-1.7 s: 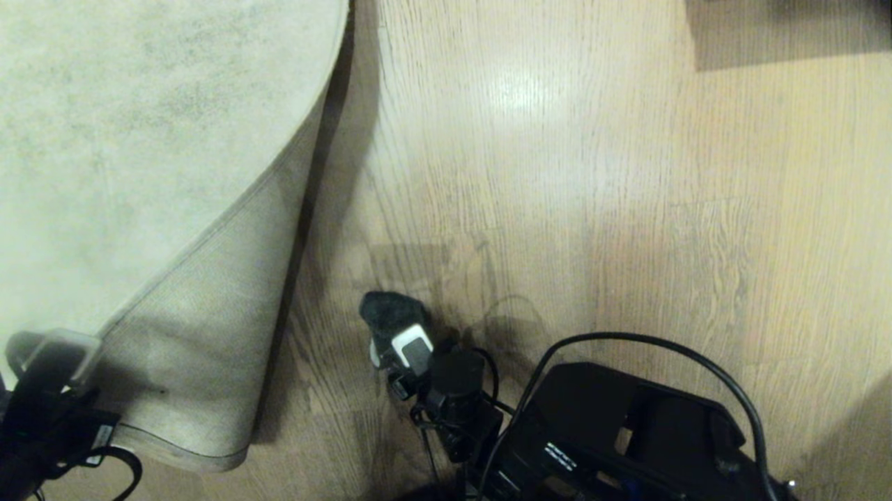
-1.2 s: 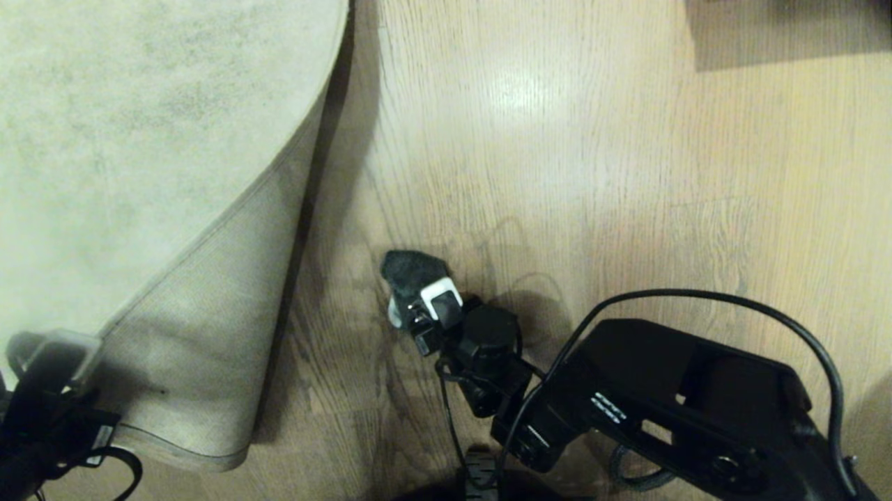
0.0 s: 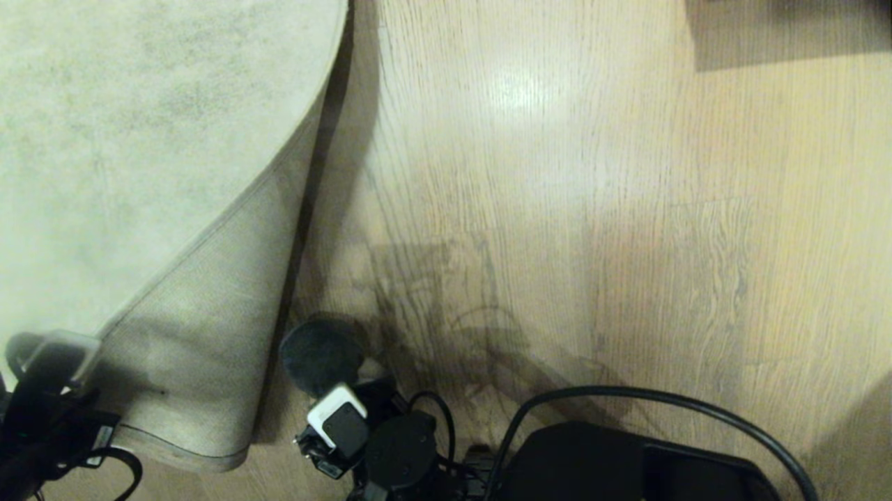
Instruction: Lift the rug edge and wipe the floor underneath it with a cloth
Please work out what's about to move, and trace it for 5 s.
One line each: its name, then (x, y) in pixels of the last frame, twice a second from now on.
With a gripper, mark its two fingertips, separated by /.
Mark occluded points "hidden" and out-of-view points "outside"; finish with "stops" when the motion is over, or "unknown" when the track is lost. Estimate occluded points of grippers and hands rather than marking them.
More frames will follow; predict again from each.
dark gray cloth: (323, 360) (351, 360) (384, 334) (402, 291) (443, 245) (528, 210) (676, 203) (803, 238) (881, 342) (884, 447) (878, 477)
robot's right gripper: (331, 382)/(334, 379) (356, 380)/(359, 378) (401, 338)/(404, 336) (415, 299)/(418, 297) (451, 260)/(454, 258) (541, 222)/(544, 221) (674, 208)/(678, 208) (862, 257)/(868, 256) outside outside outside

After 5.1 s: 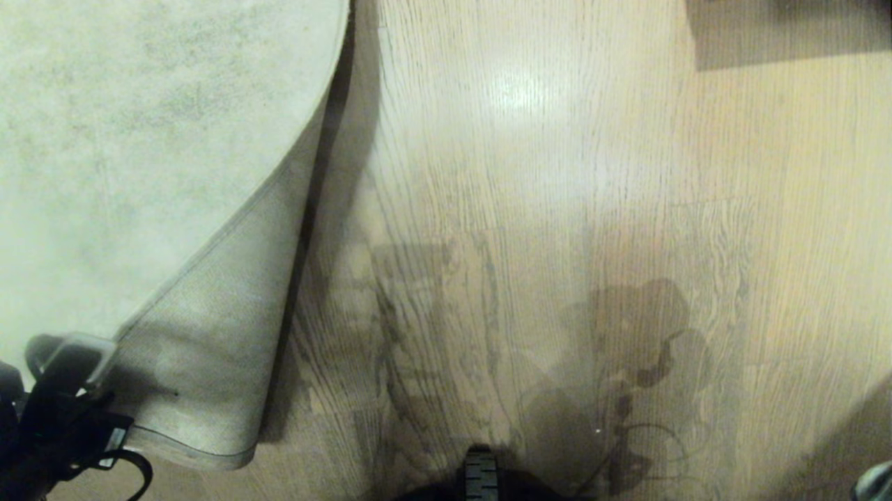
light gray rug: (152, 202) (152, 202) (152, 202) (152, 202) (152, 202) (153, 202) (157, 200) (166, 199) (174, 199) stops
dark gray cloth: (877, 482) (871, 474) (864, 466) stops
robot's left gripper: (111, 396)/(116, 397) (111, 396)/(116, 397) (111, 397)/(116, 398) (111, 396)/(116, 397) (111, 396)/(116, 397) (111, 399)/(116, 400) (111, 402)/(116, 403) (149, 379)/(154, 380) (187, 373)/(192, 374) (187, 380)/(202, 383) (176, 374)/(232, 381)

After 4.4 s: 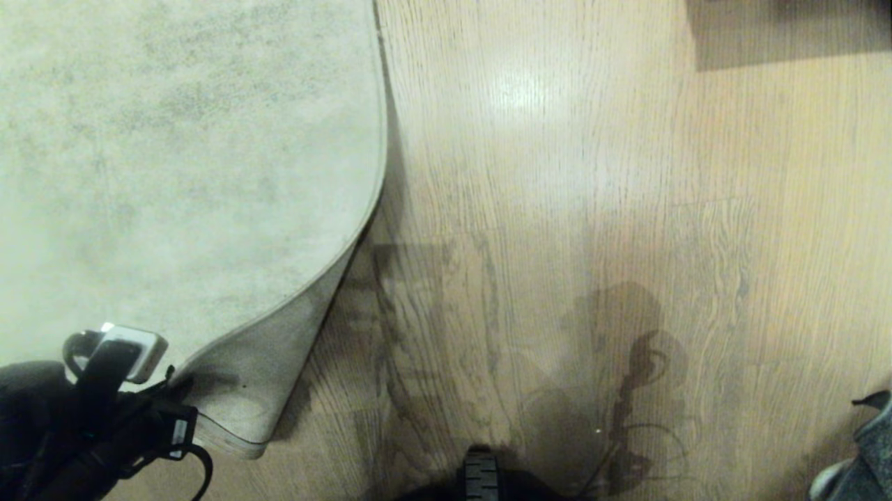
light gray rug: (176, 199) (176, 199) (180, 202) (192, 214) (203, 227) stops
robot's left gripper: (192, 379)/(197, 380) (175, 378)/(225, 385) (194, 356)/(261, 358) (206, 333)/(274, 328) (221, 370)/(291, 370) (268, 430)/(303, 437) (311, 486)/(312, 487) (319, 485)/(321, 486) (349, 452)/(350, 453) (374, 441)/(374, 443) (389, 443)/(390, 444)

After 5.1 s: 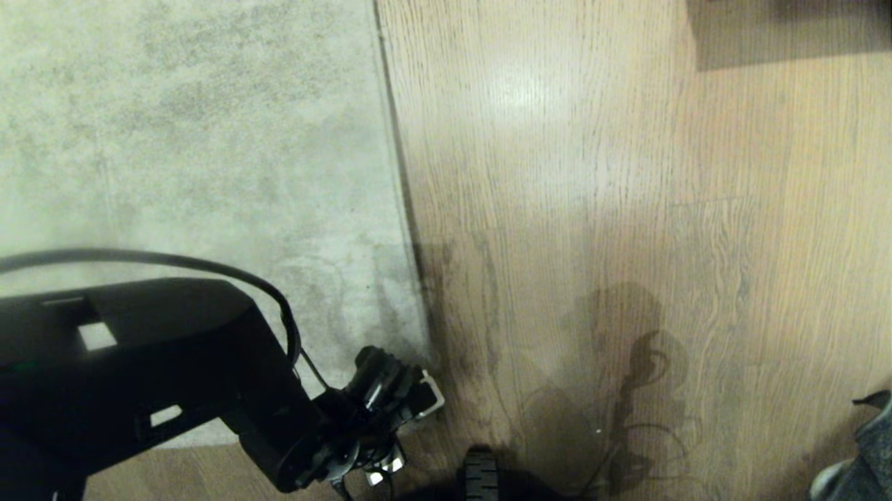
robot's left gripper: (395, 432)/(395, 434) (393, 429)/(394, 431) (401, 427)/(402, 428) (414, 412)/(415, 413) (418, 411)/(419, 412) (415, 405)/(415, 407) (385, 415)/(386, 416) (304, 404)/(305, 406) (186, 430)/(188, 431) outside outside

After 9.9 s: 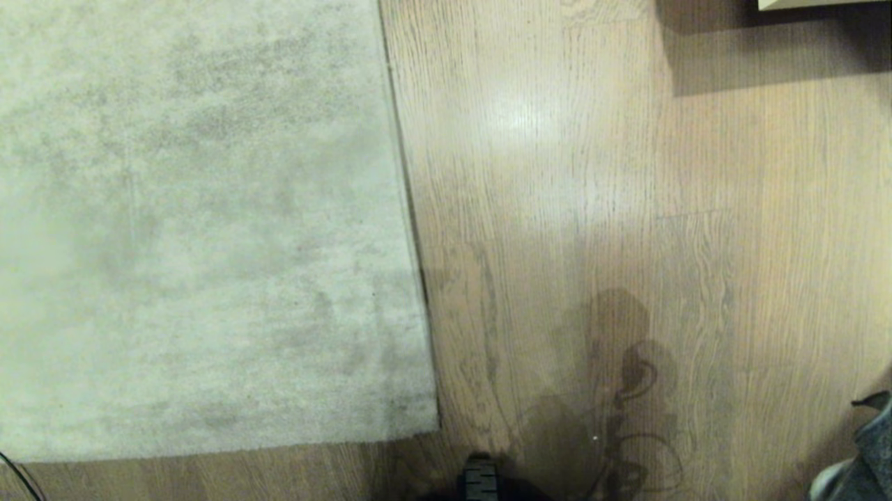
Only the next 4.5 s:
light gray rug: (205, 231) (206, 238) (208, 245) (210, 250) (212, 254) (214, 257) (218, 261) (223, 267) (231, 279) (238, 296)

